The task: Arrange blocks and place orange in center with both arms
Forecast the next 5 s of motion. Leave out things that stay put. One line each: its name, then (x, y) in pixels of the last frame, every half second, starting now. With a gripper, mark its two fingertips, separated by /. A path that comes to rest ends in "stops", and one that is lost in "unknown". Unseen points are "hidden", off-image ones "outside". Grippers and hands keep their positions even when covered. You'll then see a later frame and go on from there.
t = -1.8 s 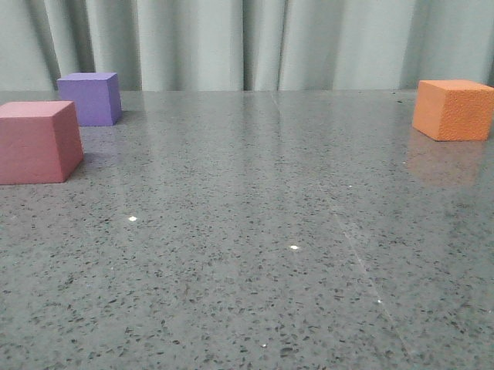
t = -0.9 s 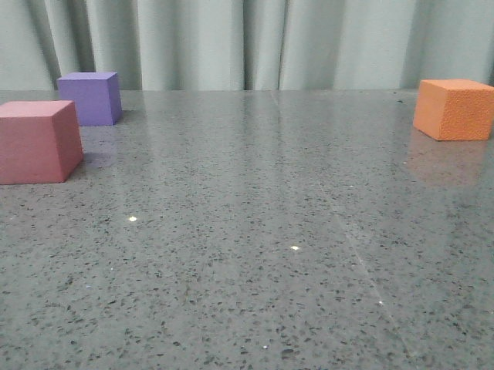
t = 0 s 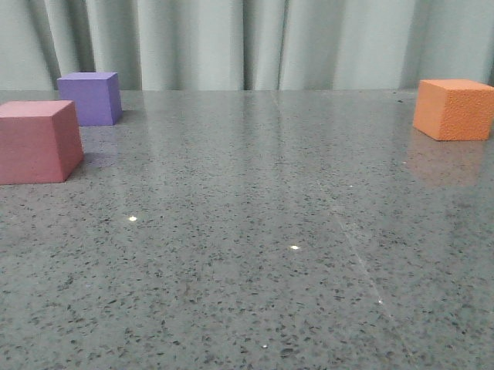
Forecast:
orange block: (454, 109) (454, 109) (454, 109) (454, 109) (454, 109) (454, 109) (454, 109) (454, 109) (439, 89) (367, 55) (267, 76)
robot's right gripper: outside outside outside outside (458, 7)/outside (443, 62)/outside (430, 99)/(480, 100) (428, 113)/(469, 115) (426, 108)/(466, 109) (336, 59)/(375, 63) (238, 79)/(283, 87)

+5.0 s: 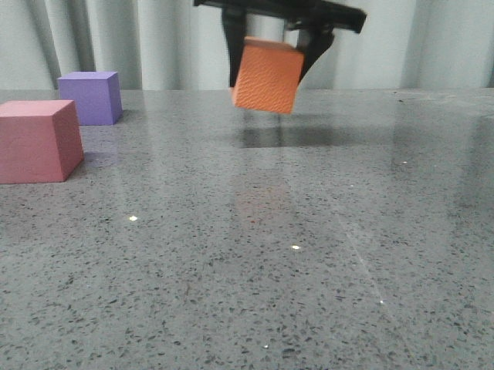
orange block: (267, 76) (261, 104) (259, 118) stops
robot's left gripper: outside outside outside outside outside outside outside outside (224, 16)/(237, 27) (248, 64)/(265, 81) (250, 109)/(265, 126)
robot's right gripper: (238, 79)/(283, 87) (235, 106)/(279, 113) (233, 106)/(285, 113) (229, 68)/(284, 78) (257, 18)/(317, 29) outside/(416, 11) outside outside stops

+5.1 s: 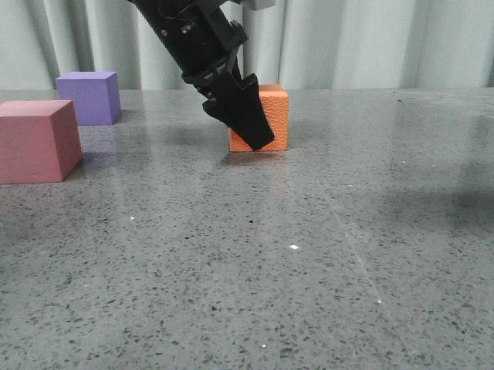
orange block: (259, 118) (253, 94) (233, 59) (158, 0) (100, 0) (66, 38) (63, 86) (67, 102) (68, 112) stops
robot's left gripper: (250, 111)/(265, 129) (252, 114)/(262, 126) (221, 58)/(243, 61) outside outside (40, 52)/(81, 52) (49, 102)/(89, 100) (54, 112)/(93, 109) (54, 119)/(96, 117) (51, 119)/(102, 116) (27, 38)/(83, 31)

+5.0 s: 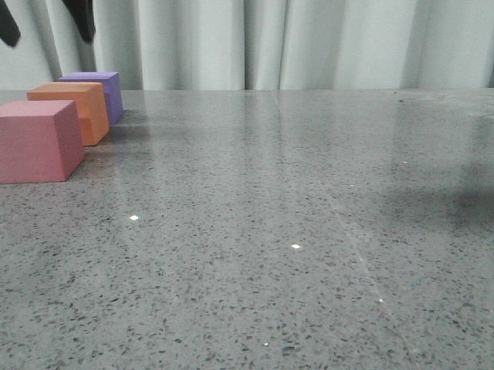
robot's left gripper: (27, 38)/(83, 31) outside outside outside outside outside outside outside stops

